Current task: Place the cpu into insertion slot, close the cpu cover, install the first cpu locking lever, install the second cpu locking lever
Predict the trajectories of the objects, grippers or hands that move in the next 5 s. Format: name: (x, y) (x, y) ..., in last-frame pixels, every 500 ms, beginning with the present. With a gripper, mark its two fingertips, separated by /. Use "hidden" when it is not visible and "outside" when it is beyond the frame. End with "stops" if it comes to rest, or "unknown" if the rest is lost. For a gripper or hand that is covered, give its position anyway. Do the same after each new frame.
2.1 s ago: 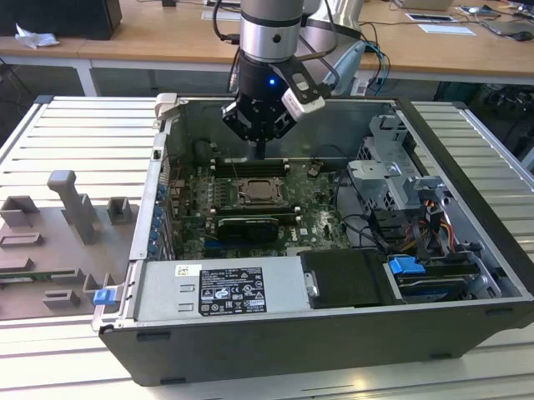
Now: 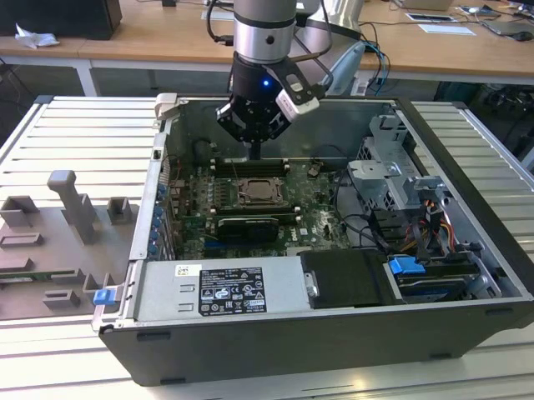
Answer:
gripper: (255, 160)/(255, 160) (255, 160)/(254, 161) (254, 161)/(254, 161) (254, 161)/(254, 161) (253, 161)/(253, 161) (252, 161)/(252, 162) (250, 162)/(250, 162) (249, 163)/(248, 164) (248, 165)/(248, 165) (243, 165)/(243, 165) (237, 165)/(237, 165)

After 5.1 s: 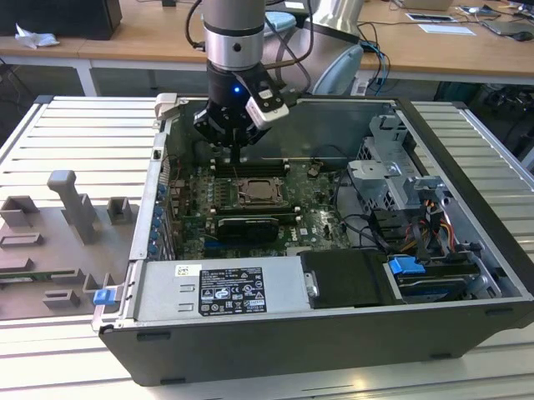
gripper: (236, 165)/(236, 165) (233, 165)/(233, 165) (230, 166)/(229, 166) (227, 166)/(226, 166) (224, 164)/(223, 164) (223, 162)/(223, 162) (224, 161)/(223, 161) stops

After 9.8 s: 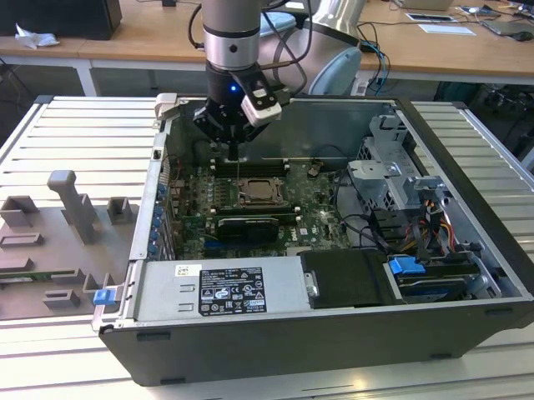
metal CPU locking lever: (239, 169) (240, 169) (244, 169) (253, 171) stops
gripper: (234, 160)/(234, 160) (235, 160)/(235, 160) (236, 160)/(236, 160) (237, 160)/(237, 160) (240, 161)/(239, 161) (244, 161)/(244, 161) (247, 162)/(247, 162) (249, 162)/(248, 162) (254, 165)/(254, 165) (257, 167)/(256, 167) (258, 167)/(258, 167)

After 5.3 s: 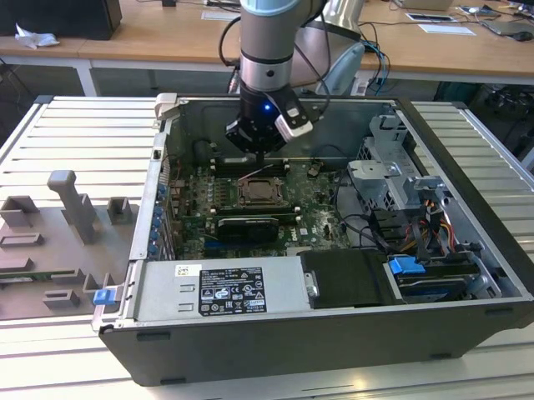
gripper: (260, 168)/(259, 168) (262, 169)/(262, 169) (264, 171)/(264, 171) (265, 173)/(265, 173) (266, 175)/(265, 175) (265, 177)/(265, 177) (266, 177)/(265, 177) (266, 177)/(265, 177) (266, 173)/(266, 173) stops

